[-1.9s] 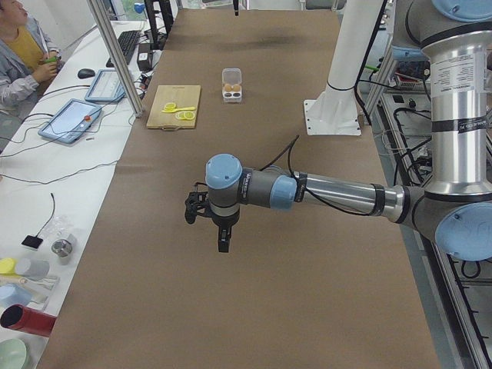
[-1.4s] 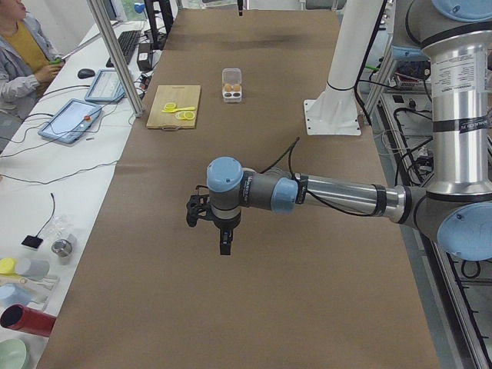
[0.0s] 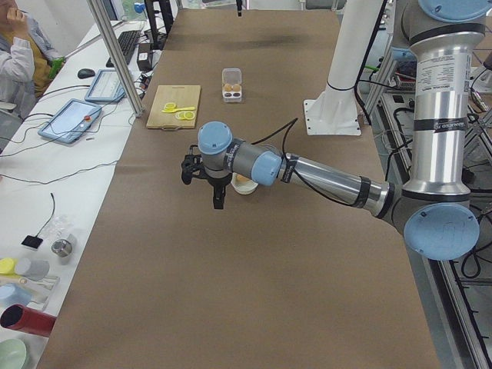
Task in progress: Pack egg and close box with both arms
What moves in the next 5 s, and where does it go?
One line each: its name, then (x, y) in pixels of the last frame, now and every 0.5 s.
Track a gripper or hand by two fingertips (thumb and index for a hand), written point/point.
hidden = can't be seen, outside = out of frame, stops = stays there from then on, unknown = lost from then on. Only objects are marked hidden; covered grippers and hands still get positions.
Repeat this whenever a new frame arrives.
left gripper: (218, 208)/(219, 204) (229, 195)/(229, 191) (240, 181)/(240, 177) (245, 176)/(245, 172) (245, 178)/(245, 173) (246, 180)/(246, 175) stops
hand on the left: (13, 11)/(18, 10) (28, 23)/(33, 25) (42, 36)/(48, 41) (52, 45)/(58, 51) (57, 51)/(62, 57) (61, 58)/(67, 63) (25, 18)/(32, 18) outside outside outside (10, 12)/(15, 8)

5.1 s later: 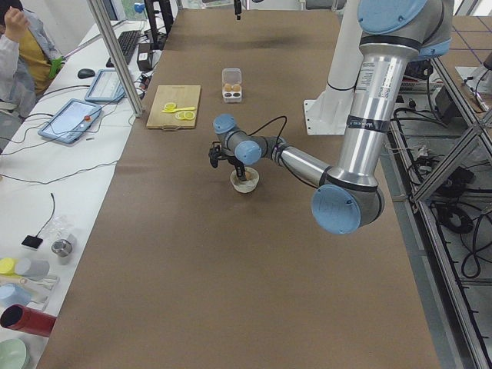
brown egg: (244, 175) (242, 170) (241, 165) hidden hidden hidden hidden (232, 82) stops
left gripper: (242, 180)/(242, 175) (240, 174)/(240, 169) (237, 166)/(238, 162) (232, 141)/(233, 137) (226, 117)/(228, 112) (224, 99)/(226, 94) (228, 94)/(229, 89) (232, 88)/(232, 84) stops
hand on the left: (10, 12)/(15, 8) (24, 44)/(30, 44) (38, 73)/(45, 76) (47, 69)/(52, 72) (55, 65)/(60, 68) (60, 62)/(65, 65) (60, 63)/(65, 66) (60, 63)/(65, 66) outside outside outside

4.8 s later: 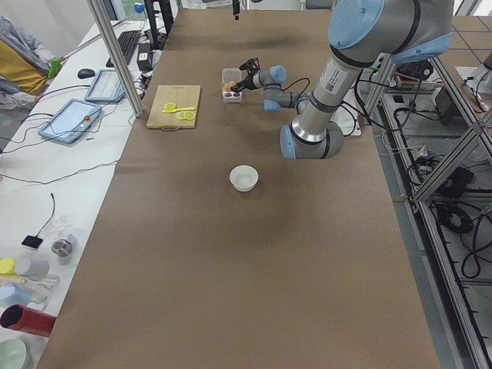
brown egg: (232, 85) (233, 85) (233, 85) (234, 87) (237, 94) stops
left gripper: (232, 90)/(233, 85) (233, 90)/(233, 86) (233, 90)/(234, 86) (233, 90)/(234, 86) (232, 87)/(233, 84) (234, 82)/(233, 78) (232, 82)/(230, 78) (221, 102)/(218, 98) (217, 135)/(212, 131) (212, 168)/(206, 165) (208, 196)/(202, 193)
right gripper: (236, 20)/(238, 18) (236, 20)/(238, 19) (236, 21)/(238, 19) (236, 21)/(238, 19) (236, 21)/(237, 19) (236, 20)/(237, 19) (235, 20)/(236, 18) (233, 20)/(234, 19) (232, 25)/(233, 24) (231, 29)/(232, 28) (231, 36)/(231, 34)

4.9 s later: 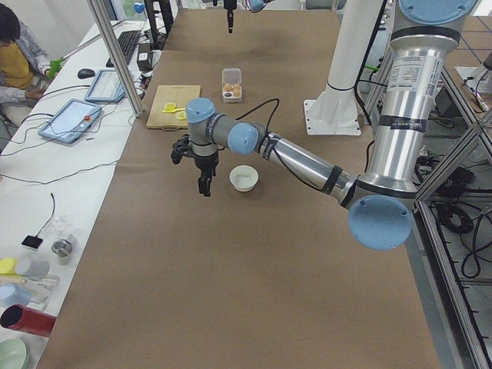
left gripper: (208, 196)/(201, 193) (208, 197)/(202, 194) (209, 198)/(203, 195) (209, 198)/(203, 195) (208, 198)/(202, 195) (208, 203)/(202, 200) (208, 211)/(202, 208) (208, 218)/(201, 215) (209, 234)/(201, 232) (209, 238)/(201, 236) (209, 238)/(201, 236)
right gripper: (230, 33)/(231, 32) (235, 50)/(235, 48) (239, 65)/(239, 64) (235, 62)/(235, 60) (231, 59)/(231, 57) (228, 47)/(229, 45) (226, 29)/(228, 28) (225, 12)/(226, 11) (228, 10)/(229, 9) (230, 10)/(231, 10) (233, 11)/(233, 10)

